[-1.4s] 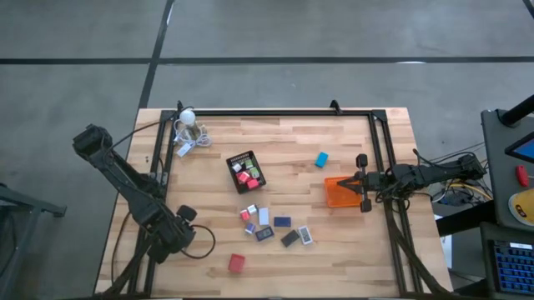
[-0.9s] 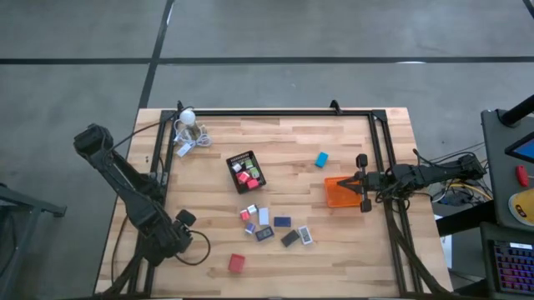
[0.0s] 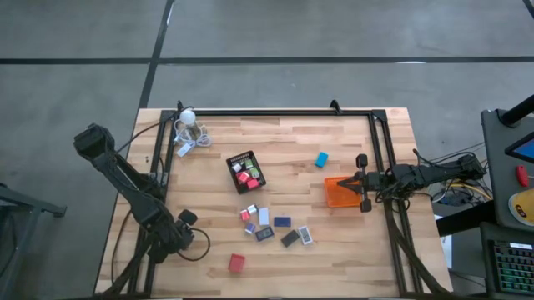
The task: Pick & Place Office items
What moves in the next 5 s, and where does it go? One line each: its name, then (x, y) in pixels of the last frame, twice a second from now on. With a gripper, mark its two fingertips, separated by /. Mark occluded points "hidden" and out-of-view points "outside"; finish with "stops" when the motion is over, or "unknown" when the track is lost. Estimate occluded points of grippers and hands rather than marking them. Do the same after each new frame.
small blue and white box: hidden hidden hidden (215, 227) (229, 195) (236, 178) (243, 173) (240, 162) (238, 157) hidden hidden
robot's left gripper: (186, 241)/(179, 249) (186, 243)/(181, 249) (188, 247)/(183, 254) (216, 223)/(215, 234) (229, 190)/(232, 200) (241, 181)/(244, 189) (241, 170)/(245, 178) (238, 164)/(242, 171) (235, 158)/(240, 164) (235, 164)/(240, 170) (236, 164)/(241, 171)

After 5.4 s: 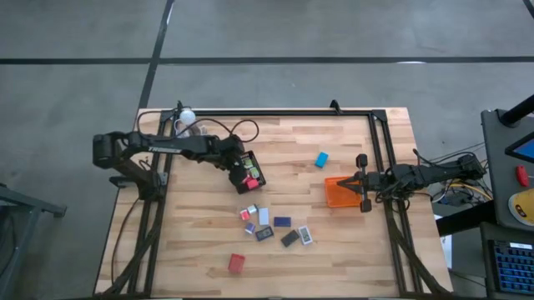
robot's left gripper: (235, 162)/(242, 172) (236, 154)/(244, 162) (233, 182)/(244, 187) (233, 212)/(246, 212) (237, 216)/(249, 215) (237, 216)/(250, 214) (237, 215)/(249, 214) (240, 215)/(247, 214) (243, 196)/(250, 196) (245, 173)/(252, 175) (249, 173)/(255, 176)

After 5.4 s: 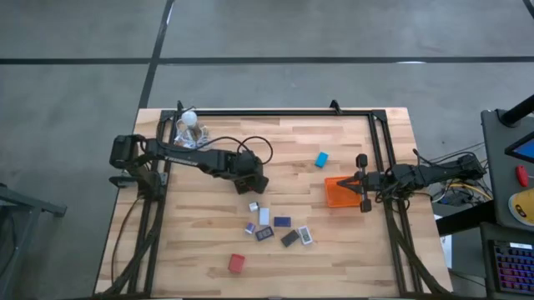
robot's left gripper: (249, 177)/(256, 180) (250, 178)/(256, 181) (249, 177)/(258, 182) (253, 178)/(262, 184) (251, 194)/(260, 201) (246, 218)/(256, 223) (246, 225)/(255, 231) (245, 224)/(255, 229) (246, 224)/(253, 228) (246, 224)/(253, 228) (250, 199)/(257, 204)

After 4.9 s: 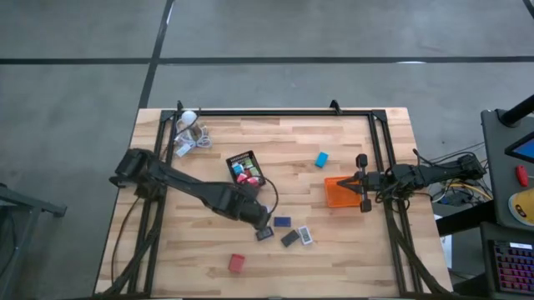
robot's left gripper: (248, 207)/(254, 211) (246, 180)/(253, 184) (246, 161)/(252, 165) (245, 162)/(251, 166) (244, 164)/(250, 168) (243, 162)/(253, 169) (246, 157)/(256, 164) (255, 179)/(261, 192) (259, 202)/(262, 216) (256, 202)/(259, 214) (254, 203)/(257, 215)

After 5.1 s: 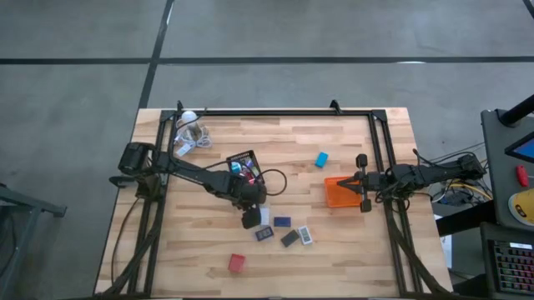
robot's left gripper: (253, 203)/(256, 214) (253, 202)/(256, 213) (250, 203)/(253, 211) (251, 204)/(253, 210) (256, 202)/(259, 209) (252, 181)/(256, 187) (246, 170)/(251, 176) (235, 165)/(240, 171) stops

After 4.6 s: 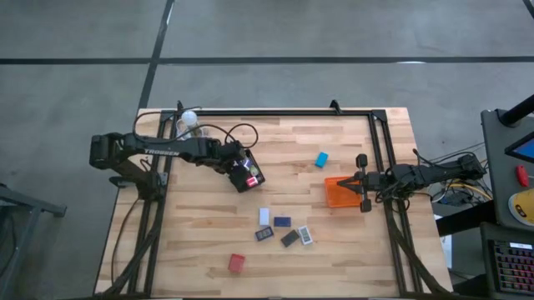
robot's left gripper: (231, 166)/(239, 174) (233, 167)/(241, 175) (236, 173)/(245, 179) (234, 204)/(242, 213) (236, 226)/(246, 231) (233, 257)/(246, 260) (228, 262)/(241, 267) (230, 257)/(243, 262) stops

